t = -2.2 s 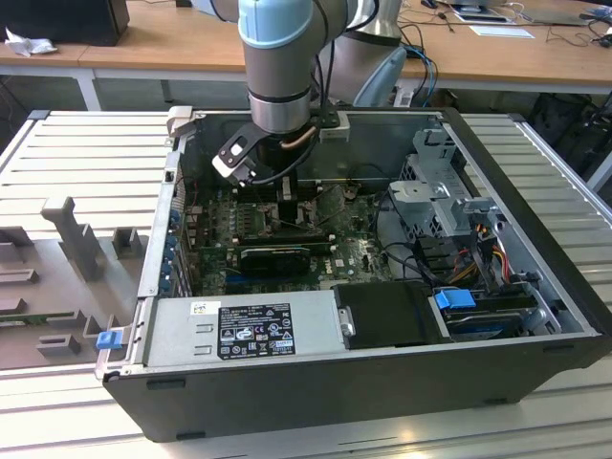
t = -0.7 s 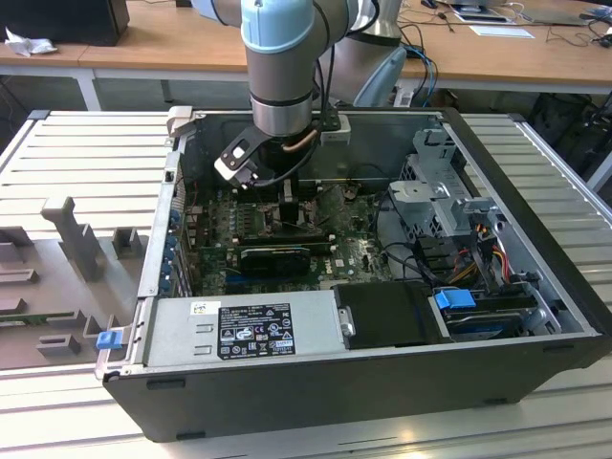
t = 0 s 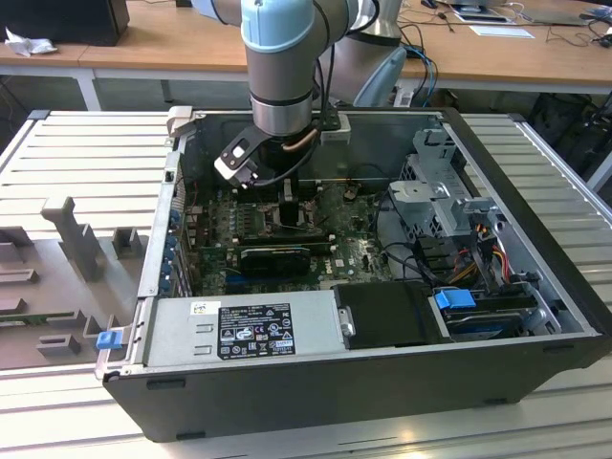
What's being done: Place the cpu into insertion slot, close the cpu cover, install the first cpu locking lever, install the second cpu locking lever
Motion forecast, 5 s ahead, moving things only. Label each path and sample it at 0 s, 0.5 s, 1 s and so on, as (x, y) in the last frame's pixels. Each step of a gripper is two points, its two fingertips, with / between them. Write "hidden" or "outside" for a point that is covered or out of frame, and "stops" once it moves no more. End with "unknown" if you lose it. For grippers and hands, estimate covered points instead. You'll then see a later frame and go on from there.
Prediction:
gripper: (289, 229)/(288, 207) (289, 222)/(288, 210) (289, 214)/(289, 213) (289, 212)/(289, 212) (289, 209)/(289, 209) (292, 209)/(292, 209) (294, 209)/(294, 208) (294, 204)/(294, 204) stops

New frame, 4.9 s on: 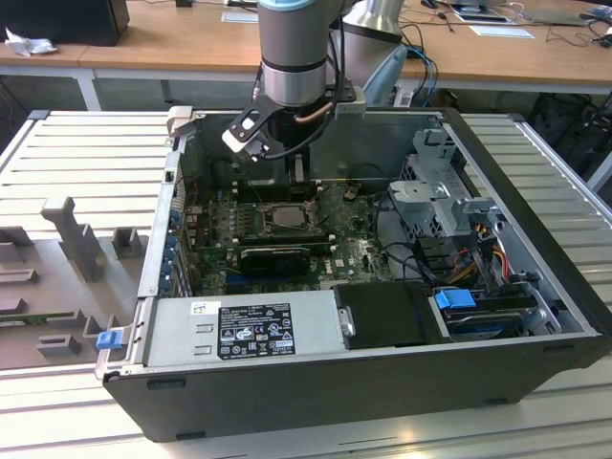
gripper: (297, 201)/(297, 201) (298, 200)/(297, 200) (300, 200)/(300, 199) (302, 200)/(302, 199) (304, 200)/(304, 199) (304, 199)/(304, 199) (304, 198)/(304, 198) (305, 195)/(305, 195) (306, 192)/(306, 192) (310, 191)/(310, 190) (312, 189)/(311, 188)

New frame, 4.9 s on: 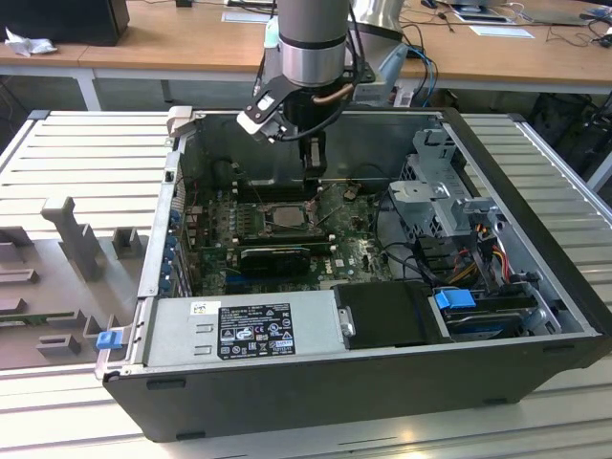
gripper: (310, 189)/(310, 188) (317, 188)/(317, 188) (324, 188)/(324, 188) (334, 188)/(334, 188) (341, 189)/(341, 188) (347, 190)/(347, 190) (351, 192)/(351, 191) (350, 197)/(350, 197) (349, 197)/(349, 197) (345, 197)/(345, 197) (334, 197)/(334, 197)

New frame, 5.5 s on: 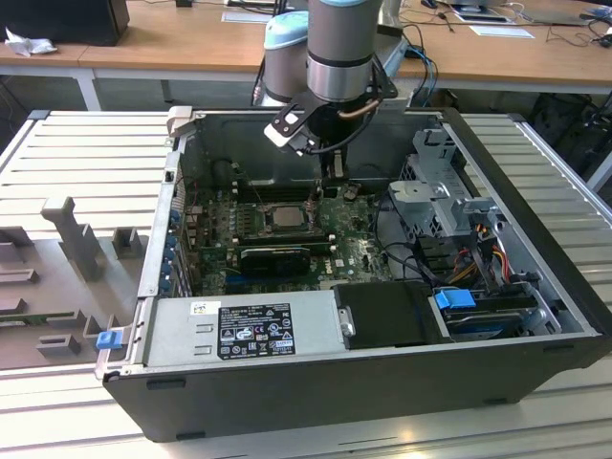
metal CPU cover frame: (313, 201) (304, 206) (296, 212) (290, 216) stops
gripper: (328, 197)/(328, 197) (313, 199)/(313, 199) (309, 205)/(308, 205) (302, 205)/(302, 205) (292, 206)/(292, 205) (286, 206)/(286, 206) (283, 205)/(283, 204) (283, 202)/(283, 202) stops

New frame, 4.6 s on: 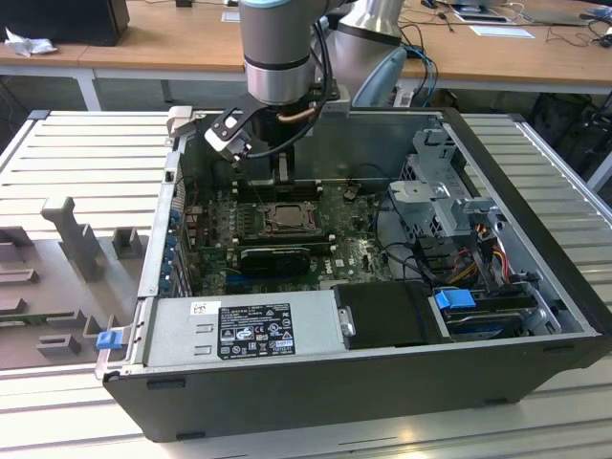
gripper: (283, 200)/(283, 200) (284, 198)/(284, 198) (284, 195)/(284, 195) (284, 191)/(284, 191) (282, 186)/(282, 185) stops

